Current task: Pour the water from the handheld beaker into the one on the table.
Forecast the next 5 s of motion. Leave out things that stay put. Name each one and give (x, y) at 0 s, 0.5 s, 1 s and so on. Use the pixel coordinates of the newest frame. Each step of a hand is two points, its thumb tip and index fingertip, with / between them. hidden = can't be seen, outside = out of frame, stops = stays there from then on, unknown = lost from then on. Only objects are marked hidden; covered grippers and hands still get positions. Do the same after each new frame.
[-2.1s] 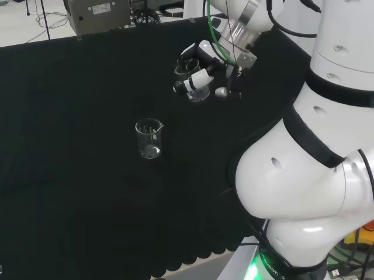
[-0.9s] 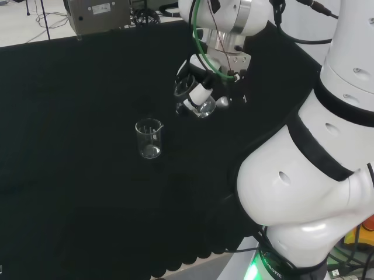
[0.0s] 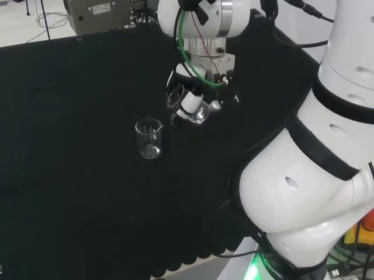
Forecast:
clear glass beaker: (188, 105) (187, 109) (183, 111) (179, 112) (174, 114) (172, 114) stops
five-fingered robot hand: (175, 120)/(169, 94) (175, 125)/(169, 99) (170, 129)/(164, 102) (167, 130)/(159, 104) (164, 132)/(154, 107) (163, 131)/(151, 107) stops

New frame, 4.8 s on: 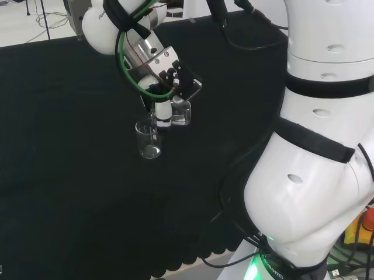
clear glass beaker: (171, 113) (170, 112) (169, 111) (169, 111) (168, 111) (166, 113) (164, 114) (163, 113) (162, 112) stops
five-fingered robot hand: (164, 131)/(150, 110) (164, 130)/(149, 110) (163, 130)/(148, 110) (162, 130)/(147, 110) (161, 131)/(146, 110) (159, 132)/(144, 111) (158, 133)/(143, 112) (157, 133)/(142, 112) stops

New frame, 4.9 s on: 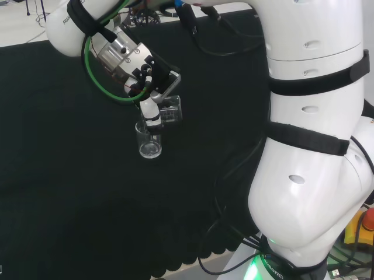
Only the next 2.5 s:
clear glass beaker: (162, 111) (162, 108) (161, 106) (160, 103) (159, 100) (160, 97)
five-fingered robot hand: (155, 131)/(140, 110) (154, 129)/(140, 107) (153, 126)/(139, 103) (152, 122)/(138, 100) (150, 119)/(136, 97) (151, 115)/(137, 92)

